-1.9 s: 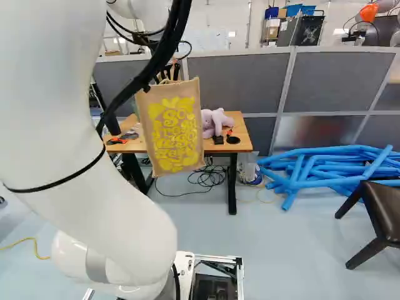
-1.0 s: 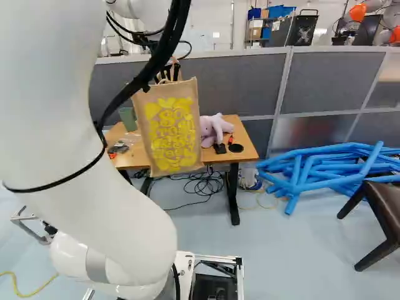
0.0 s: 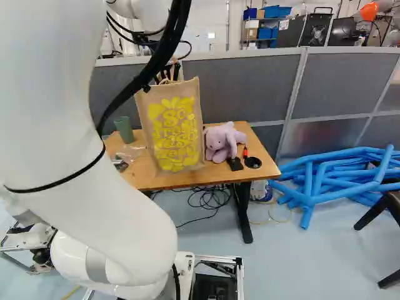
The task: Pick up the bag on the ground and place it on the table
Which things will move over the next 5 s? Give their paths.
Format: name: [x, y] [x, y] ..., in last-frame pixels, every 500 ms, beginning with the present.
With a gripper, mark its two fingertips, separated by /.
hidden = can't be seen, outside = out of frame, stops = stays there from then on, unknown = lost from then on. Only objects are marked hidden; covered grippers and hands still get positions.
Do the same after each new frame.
burlap tote bag with yellow print: [169, 125] [171, 126] [171, 124] [174, 122] [171, 125] [167, 132] [168, 138] [174, 142] stops
black gripper with orange fingertips: [166, 93]/[169, 92] [166, 93]/[169, 92] [166, 93]/[170, 92] [166, 92]/[170, 91] [164, 96]/[168, 96] [160, 104]/[164, 103] [161, 111]/[164, 110] [164, 117]/[167, 116] [164, 120]/[170, 119] [162, 122]/[174, 119] [152, 123]/[183, 116]

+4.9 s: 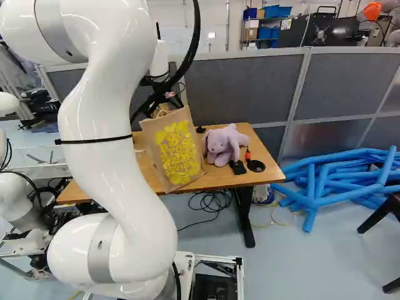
burlap tote bag with yellow print: [173, 145] [173, 145] [173, 145] [173, 145] [173, 145] [173, 145] [173, 145] [173, 145] [175, 143] [181, 137] [187, 129]
black gripper with orange fingertips: [152, 124]/[183, 116] [150, 121]/[182, 114] [148, 117]/[178, 110] [145, 112]/[175, 106] [143, 104]/[174, 101] [139, 96]/[173, 94] [138, 92]/[172, 89] stops

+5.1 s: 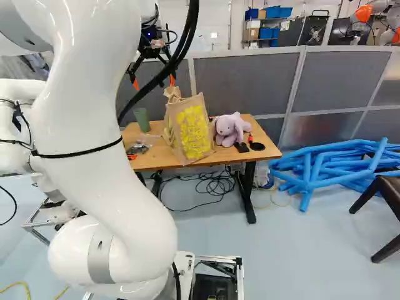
burlap tote bag with yellow print: [188, 127] [192, 121] [195, 115] [198, 110] stops
black gripper with orange fingertips: [138, 91]/[172, 88] [138, 91]/[172, 88] [138, 91]/[172, 88] [138, 91]/[172, 88] [138, 91]/[172, 88] [138, 91]/[172, 88] [139, 92]/[173, 89] [143, 97]/[176, 92] [149, 103]/[179, 97] [155, 110]/[185, 103] [162, 117]/[190, 111]

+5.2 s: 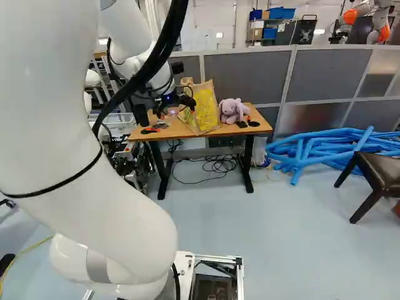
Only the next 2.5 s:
black gripper with orange fingertips: [164, 120]/[192, 114] [170, 127]/[196, 121] [174, 134]/[199, 128] [176, 139]/[200, 133] [177, 144]/[201, 139] [179, 149]/[202, 144]

